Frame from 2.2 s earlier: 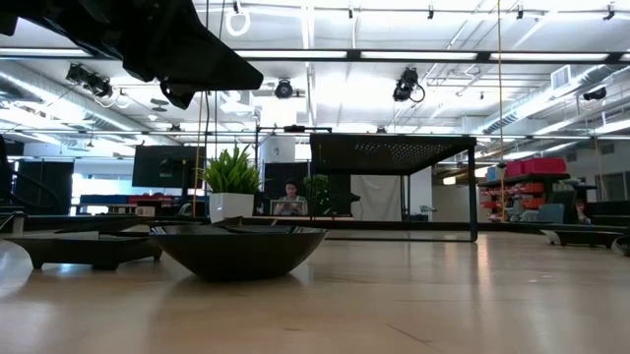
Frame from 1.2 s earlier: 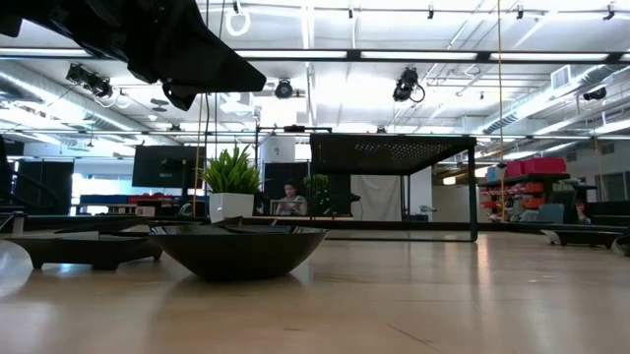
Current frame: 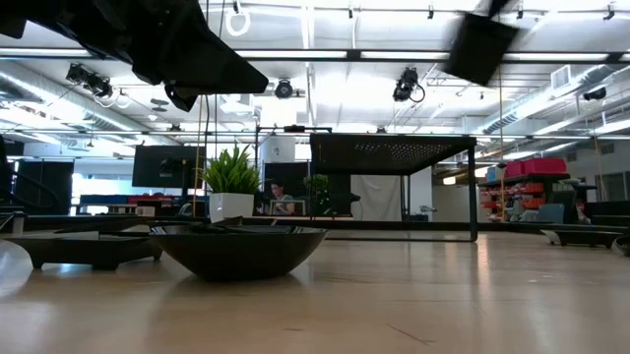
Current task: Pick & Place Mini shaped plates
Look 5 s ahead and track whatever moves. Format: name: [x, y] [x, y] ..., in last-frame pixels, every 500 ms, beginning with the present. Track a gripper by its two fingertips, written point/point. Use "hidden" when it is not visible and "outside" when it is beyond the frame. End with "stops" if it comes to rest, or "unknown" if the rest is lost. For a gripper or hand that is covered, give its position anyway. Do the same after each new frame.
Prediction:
black square mini plate: [479, 49] [337, 55] [332, 117] [341, 126] [345, 134] [345, 139] hidden hidden hidden hidden hidden
robot's left gripper: [267, 88]/[267, 87] [270, 92]/[270, 90] [269, 93]/[269, 92] [269, 93]/[269, 92] [269, 93]/[269, 92] [269, 93]/[269, 92] [269, 93]/[269, 92] [269, 93]/[269, 92] [268, 91]/[268, 90] [272, 90]/[272, 88] [278, 94]/[279, 92]
robot's right gripper: [487, 29]/[487, 29] [337, 47]/[337, 47] [331, 111]/[331, 111] [340, 117]/[340, 117] [345, 130]/[345, 129] [344, 136]/[344, 136] [337, 134]/[338, 131] [343, 78]/[346, 78] [370, 2]/[370, 11] outside [569, 27]/[533, 59]

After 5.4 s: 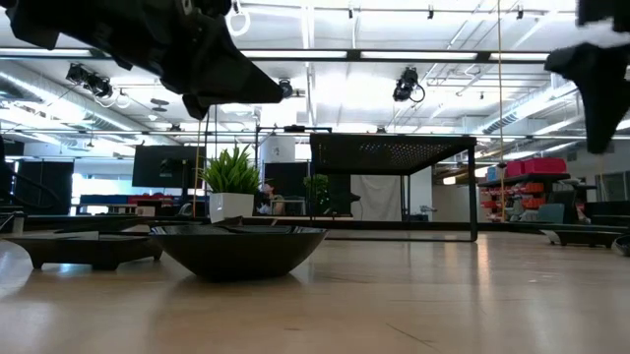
black teardrop mini plate: [626, 245] [625, 245] [624, 245] [624, 245] [624, 245] [623, 236] [622, 228] [599, 208] [488, 142] [395, 91] [372, 88]
robot's right gripper: outside/[601, 155] outside outside/[619, 236] outside/[612, 236] outside/[606, 240] outside/[604, 244] outside/[608, 245] outside/[593, 210] [493, 78]/[481, 100] [365, 80]/[384, 97] [353, 79]/[372, 99]

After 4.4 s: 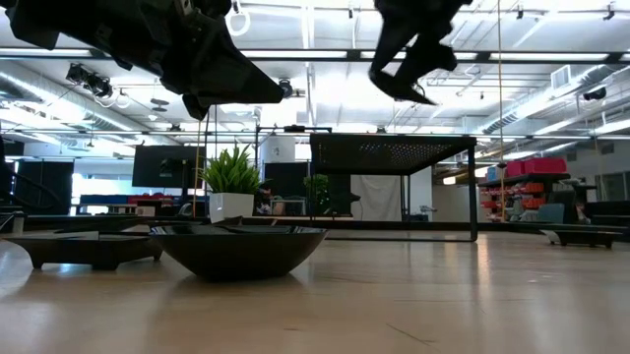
black teardrop mini plate: [400, 88] [378, 102] [346, 32] [427, 23] [518, 136] [534, 211] [532, 236] [512, 241] [509, 243] stops
robot's left gripper: [283, 98]/[283, 97] [283, 99]/[283, 97] [299, 57]/[299, 54] [293, 56]/[293, 36] [292, 59]/[292, 40] [292, 62]/[292, 43] [292, 62]/[292, 43] [292, 62]/[292, 42] [292, 62]/[292, 43] [291, 65]/[291, 46] [290, 70]/[290, 51]
robot's right gripper: [373, 73]/[390, 92] [356, 86]/[375, 104] [325, 4]/[342, 42] outside/[407, 38] [467, 120]/[504, 159] [477, 191]/[513, 220] [476, 211]/[510, 241] [475, 212]/[505, 245] [472, 196]/[502, 240] [502, 131]/[529, 164] [522, 243]/[565, 241]

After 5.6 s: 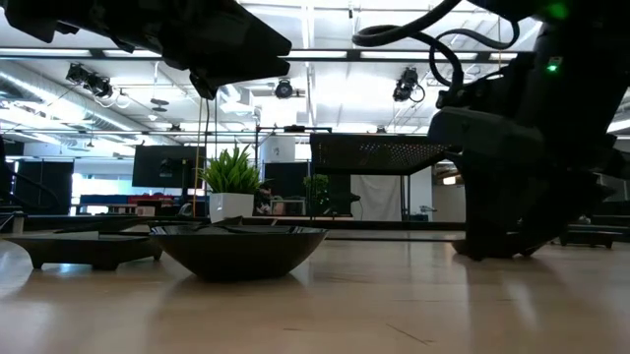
black teardrop mini plate: [500, 245] [490, 204] [480, 163] [471, 122] [415, 89] [382, 83] [384, 119] hidden hidden hidden hidden
robot's right gripper: [471, 261]/[520, 257] [474, 259]/[514, 255] [473, 230]/[506, 233] [460, 115]/[494, 144] [388, 46]/[410, 69] [364, 80]/[382, 92] [369, 125]/[388, 132] [372, 143]/[390, 149] stops

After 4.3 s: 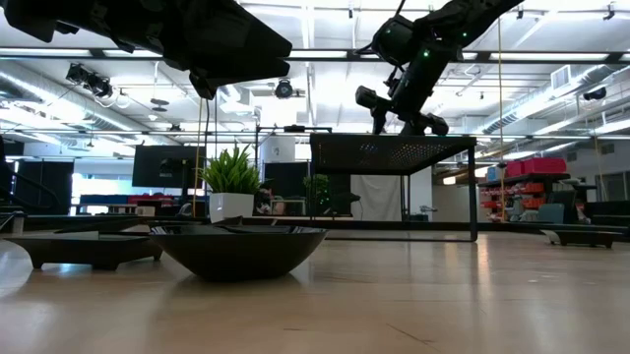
robot's right gripper: [371, 144]/[389, 152] [370, 145]/[389, 152] [368, 144]/[390, 153] [365, 143]/[383, 151] [369, 135]/[376, 139] [383, 146]/[384, 146] [380, 146]/[381, 146] [383, 154]/[384, 154] [387, 153]/[387, 153] [388, 145]/[389, 146] [378, 86]/[378, 86]

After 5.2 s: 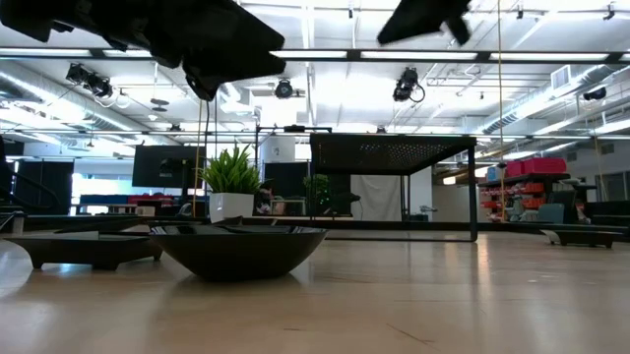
black square mini plate: [89, 249] [89, 249] [89, 249] [90, 249] [96, 248] [98, 245] [114, 239] [138, 195] [218, 88] [327, 78] [349, 97]
black mini bowl: [239, 252] [239, 252] [239, 252] [239, 252] [239, 252] [239, 252] [240, 252] [253, 253] stops
robot's left gripper: [284, 66]/[281, 44] outside [37, 0]/outside [76, 177]/[2, 189] [84, 233]/[32, 253] [72, 242]/[61, 246] [78, 226]/[76, 226] [104, 169]/[104, 169] [208, 60]/[208, 60] [330, 66]/[330, 66] [347, 89]/[347, 89]
robot's right gripper: [378, 43]/[378, 43] outside outside [424, 5]/[424, 7] [421, 7]/[421, 9] [421, 7]/[421, 9] [421, 7]/[421, 9] [421, 7]/[421, 9] [421, 7]/[421, 9] [425, 4]/[425, 6] outside/[431, 1]

